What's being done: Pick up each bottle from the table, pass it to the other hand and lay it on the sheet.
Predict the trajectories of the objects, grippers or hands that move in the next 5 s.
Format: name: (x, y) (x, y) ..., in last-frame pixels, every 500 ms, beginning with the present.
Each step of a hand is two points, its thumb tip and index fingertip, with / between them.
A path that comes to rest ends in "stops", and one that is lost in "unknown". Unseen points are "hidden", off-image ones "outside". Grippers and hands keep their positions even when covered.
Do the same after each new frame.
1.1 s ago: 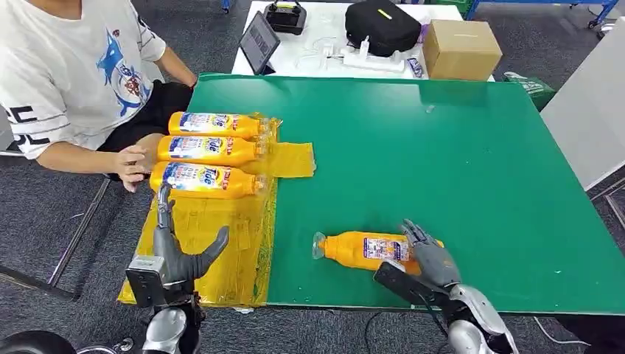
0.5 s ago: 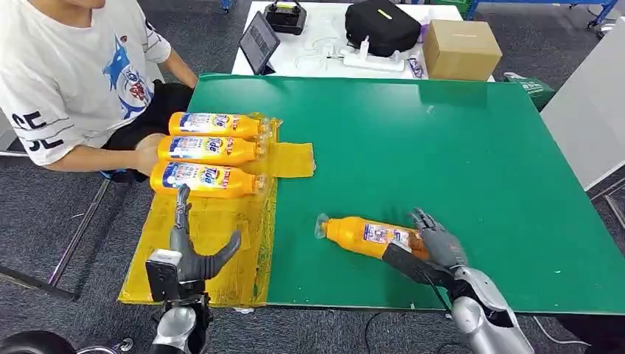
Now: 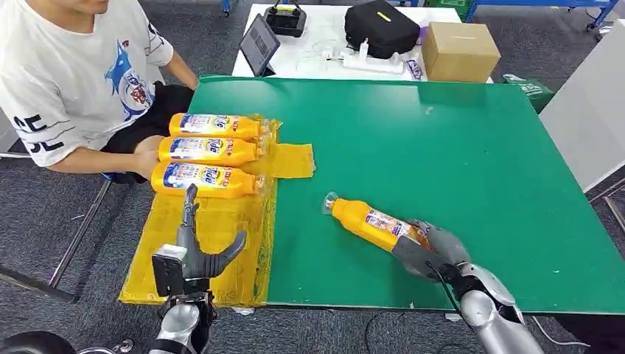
orange detergent bottle: (381, 228) (369, 226) (422, 156) (317, 206) (281, 227) (258, 235) (249, 241) (250, 243) (237, 233) (206, 215) (195, 215)
left robot hand: (243, 232)/(192, 186) (250, 235)/(202, 187) (275, 239)/(246, 187) (278, 253)/(265, 188) (272, 253)/(257, 197) (272, 251)/(260, 193) (267, 248)/(256, 205) (269, 250)/(259, 212) (255, 241)/(249, 203) (208, 224)/(218, 186) (193, 225)/(209, 191)
right robot hand: (401, 251)/(409, 222) (390, 254)/(397, 222) (414, 212)/(469, 174) (333, 252)/(360, 205) (302, 272)/(318, 224) (282, 280)/(295, 229) (274, 283)/(285, 233) (271, 287)/(287, 228) (297, 263)/(317, 209) (375, 201)/(391, 174) (416, 172)/(431, 156)
human hand: (162, 152)/(162, 169) (162, 154)/(162, 171) (160, 154)/(161, 172) (159, 155)/(160, 175) (158, 160)/(159, 181) (158, 163)/(158, 184) (157, 165)/(157, 187) stops

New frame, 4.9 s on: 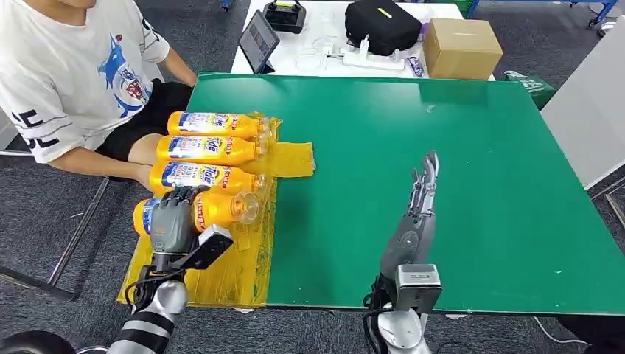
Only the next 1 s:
orange detergent bottle: (193, 213) (201, 224) (208, 228)
left robot hand: (190, 223)/(207, 188) (202, 233)/(219, 204) (209, 240)/(232, 213)

